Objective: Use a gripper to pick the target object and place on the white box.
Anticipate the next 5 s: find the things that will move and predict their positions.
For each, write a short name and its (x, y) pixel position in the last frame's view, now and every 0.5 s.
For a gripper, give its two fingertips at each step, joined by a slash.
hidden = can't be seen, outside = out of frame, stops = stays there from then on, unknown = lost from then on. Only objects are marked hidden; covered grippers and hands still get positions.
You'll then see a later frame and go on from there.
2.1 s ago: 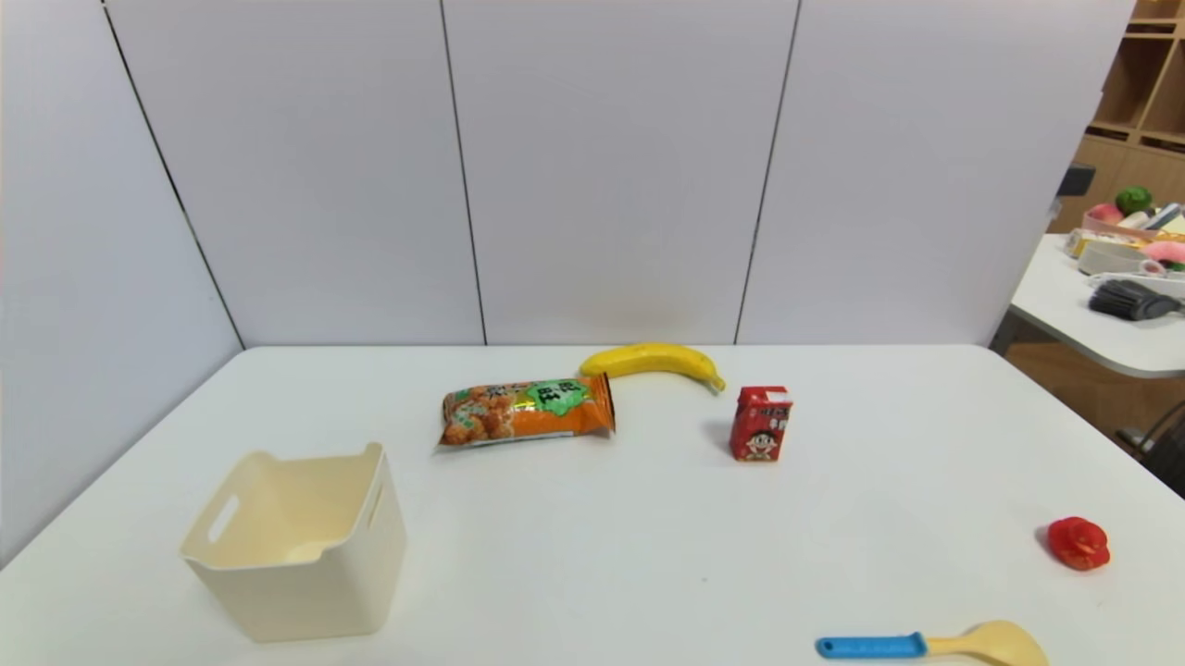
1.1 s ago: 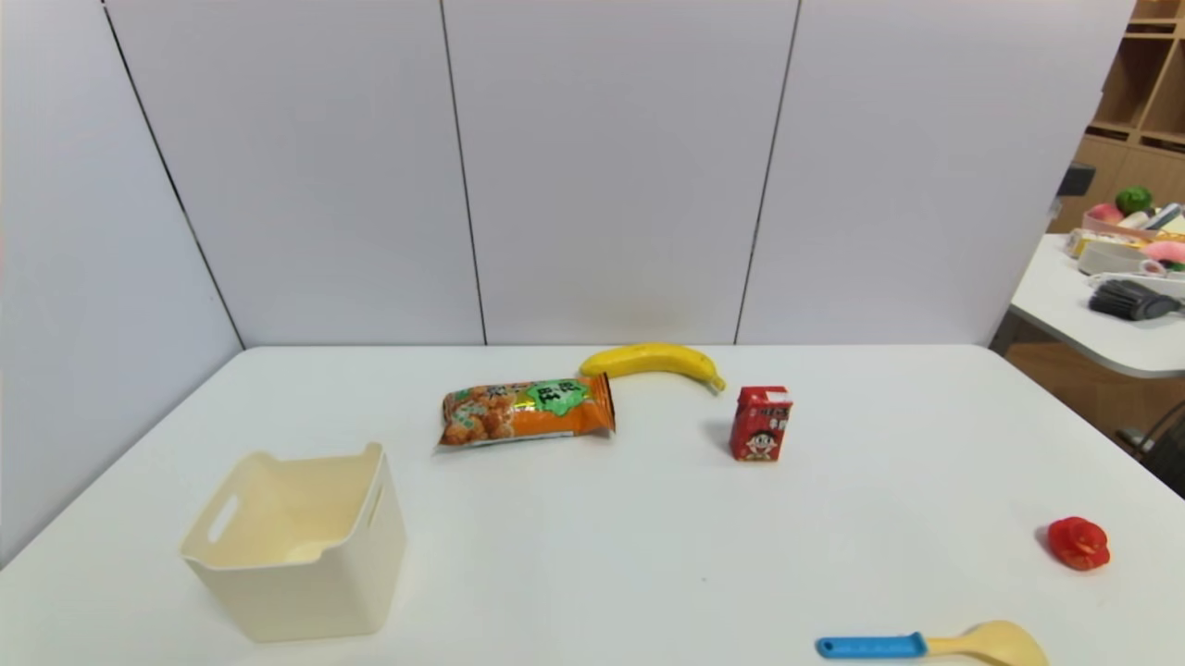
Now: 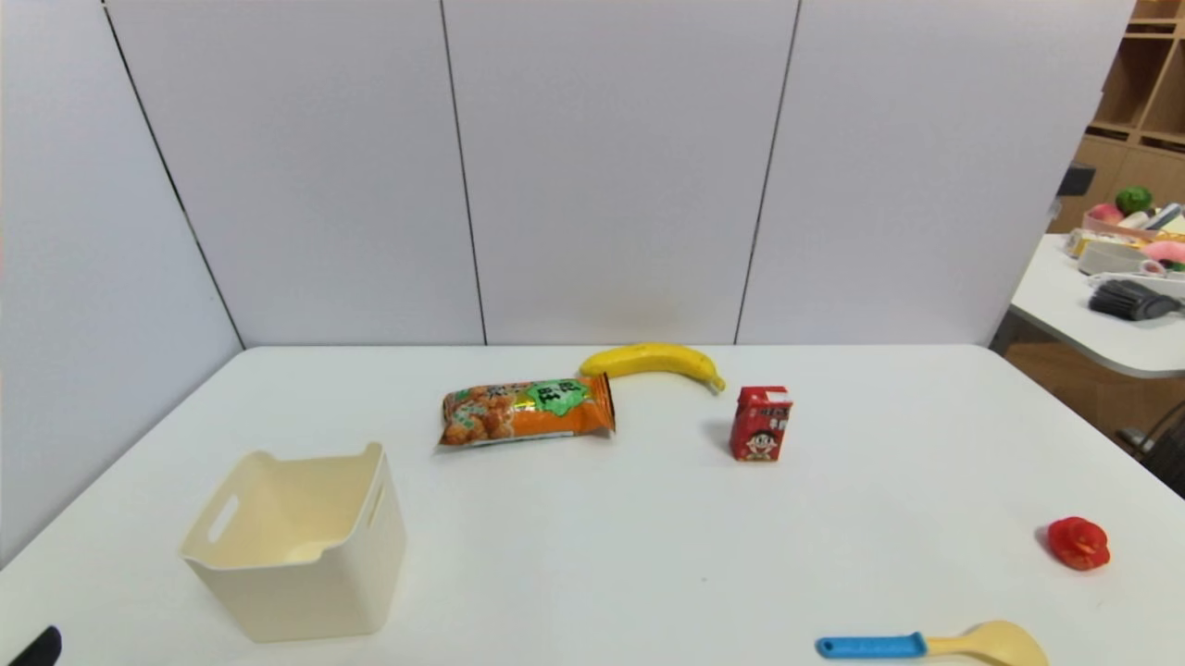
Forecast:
robot's left gripper: outside/(46, 647) outside/(116, 424) (230, 262)/(326, 314) (427, 261)/(495, 307) (548, 282)/(602, 324) (593, 297)/(640, 335) (597, 315)/(643, 350) (599, 329)/(643, 363) (596, 337)/(640, 370) (595, 342)/(638, 375) (595, 349)/(638, 382)

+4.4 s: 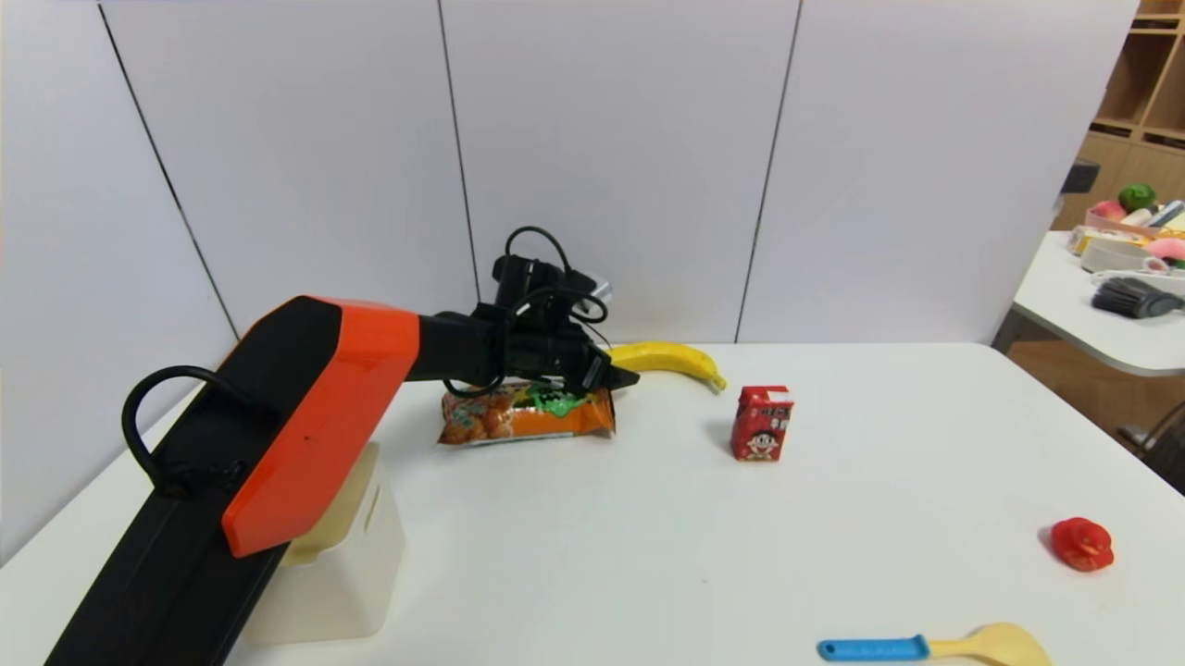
yellow banana: (654, 361) (654, 361) (654, 361) (654, 361) (654, 361) (654, 361) (653, 359) (651, 346) (648, 343) (635, 334) (609, 322)
robot's left gripper: (595, 340)/(638, 373) (595, 348)/(638, 381) (594, 349)/(637, 382) (586, 333)/(630, 365) (586, 340)/(629, 371) (586, 342)/(629, 374) (596, 352)/(619, 368) (602, 356)/(613, 365) (601, 339)/(613, 348) (598, 303)/(611, 312) (591, 268)/(605, 277)

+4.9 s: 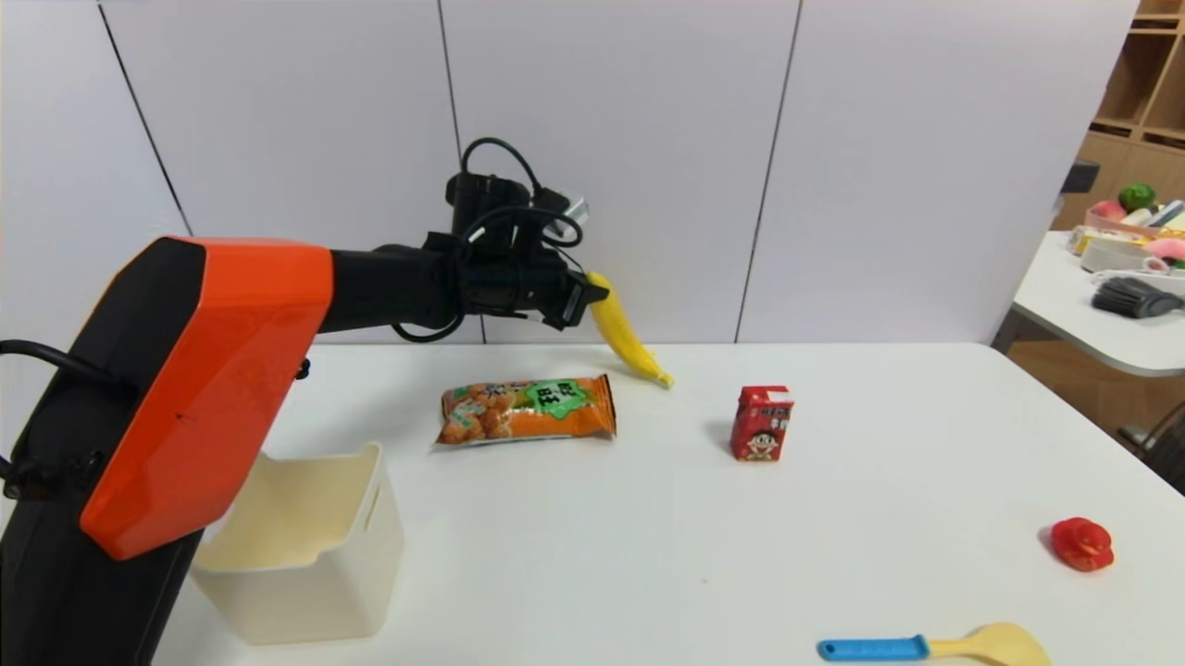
yellow banana: (622, 333) (572, 293) (522, 253) (417, 227) (272, 269) (182, 321) (168, 352) (200, 388) (250, 430) (267, 471) (274, 500)
robot's left gripper: (594, 278)/(607, 287) (578, 230)/(593, 239) (511, 184)/(528, 194) (366, 146)/(386, 157) (181, 151)/(212, 164) (86, 237)/(121, 255) (90, 251)/(124, 270) (132, 284)/(162, 306) (204, 318)/(229, 340) (233, 364)/(256, 386) (235, 368)/(270, 402)

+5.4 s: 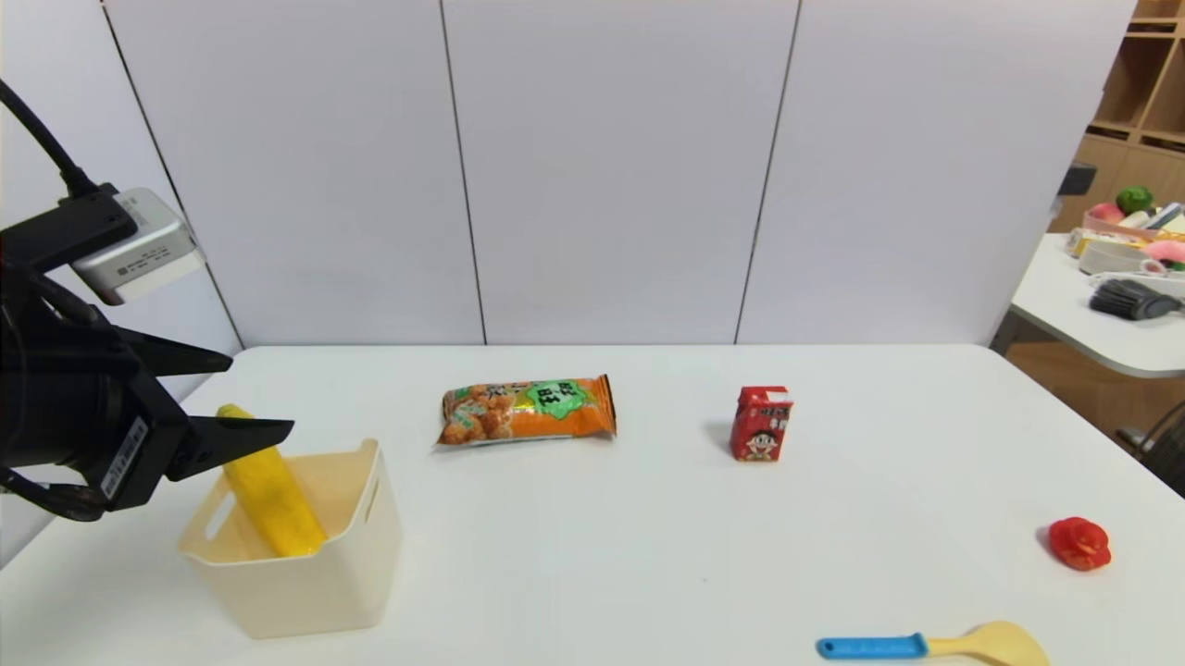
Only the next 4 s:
robot's left gripper: (230, 358)/(289, 418) (142, 308)/(231, 383) outside/(40, 448) outside/(51, 594) outside outside outside outside outside

